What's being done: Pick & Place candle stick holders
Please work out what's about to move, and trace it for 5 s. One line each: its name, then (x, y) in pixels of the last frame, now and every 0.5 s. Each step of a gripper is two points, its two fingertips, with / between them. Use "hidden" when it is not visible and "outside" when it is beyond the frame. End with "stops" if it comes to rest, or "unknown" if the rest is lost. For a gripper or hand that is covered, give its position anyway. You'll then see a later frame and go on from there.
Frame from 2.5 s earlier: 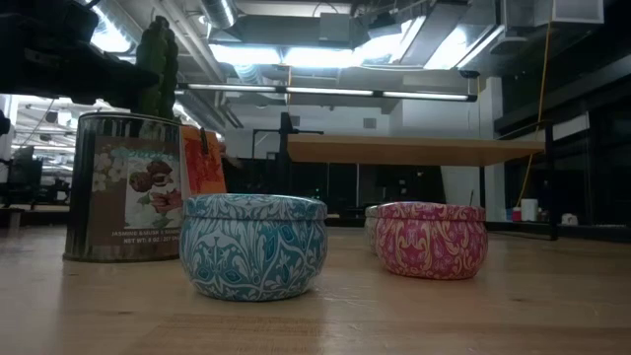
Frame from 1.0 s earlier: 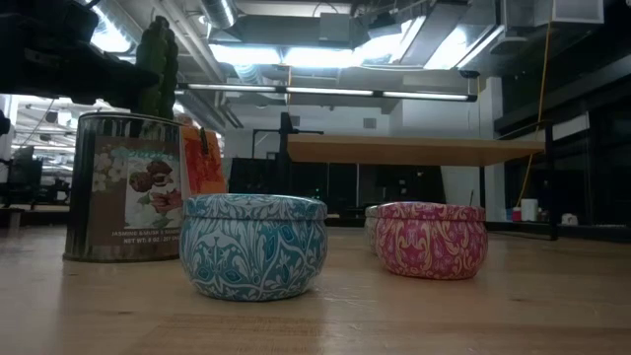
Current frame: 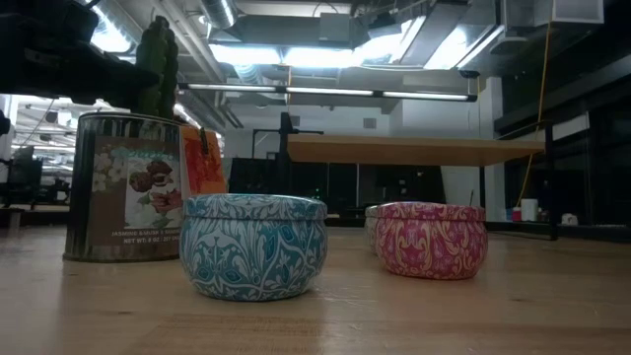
black candlestick holder: hidden hidden hidden hidden (468, 64) (456, 74) (448, 76) (438, 75) (434, 76) stops
robot's right gripper: outside outside outside outside (486, 3)/(491, 14) (468, 17)/(475, 29) (463, 21)/(471, 34) (458, 24)/(466, 36) (476, 27)/(484, 40) (502, 13)/(505, 28) (487, 56)/(494, 68)

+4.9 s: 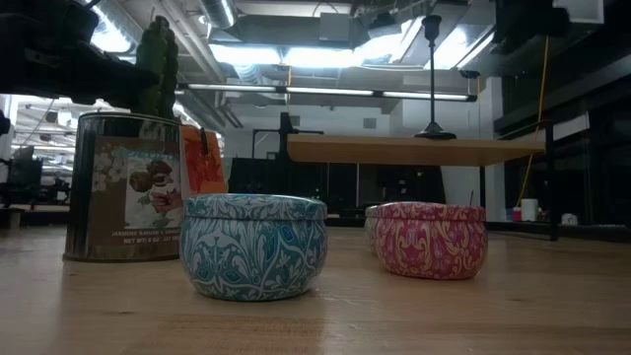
black candlestick holder: (433, 79) (433, 79) (433, 79) (433, 79) (433, 79) (433, 79) (433, 79) (433, 79) (433, 79) (442, 81) (459, 88)
robot's right gripper: (496, 46)/(503, 58) (455, 72)/(461, 82) (445, 87)/(455, 94) (433, 98)/(444, 104) (424, 91)/(435, 98) (433, 97)/(444, 101) (428, 95)/(439, 98) (428, 93)/(433, 95) (430, 93)/(432, 94) (439, 91)/(441, 91) (456, 98)/(458, 98)

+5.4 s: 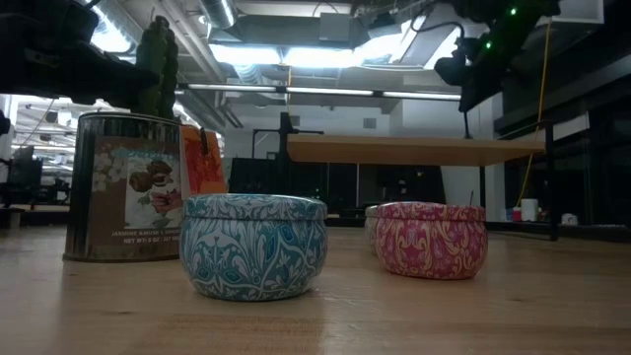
robot's right gripper: (463, 113)/(465, 113) (459, 118)/(461, 118) (460, 119)/(462, 119) (462, 122)/(468, 122) (456, 107)/(471, 112) (460, 98)/(473, 108) (459, 75)/(466, 91) (473, 41)/(471, 66) (514, 23)/(496, 50) outside/(560, 15) outside

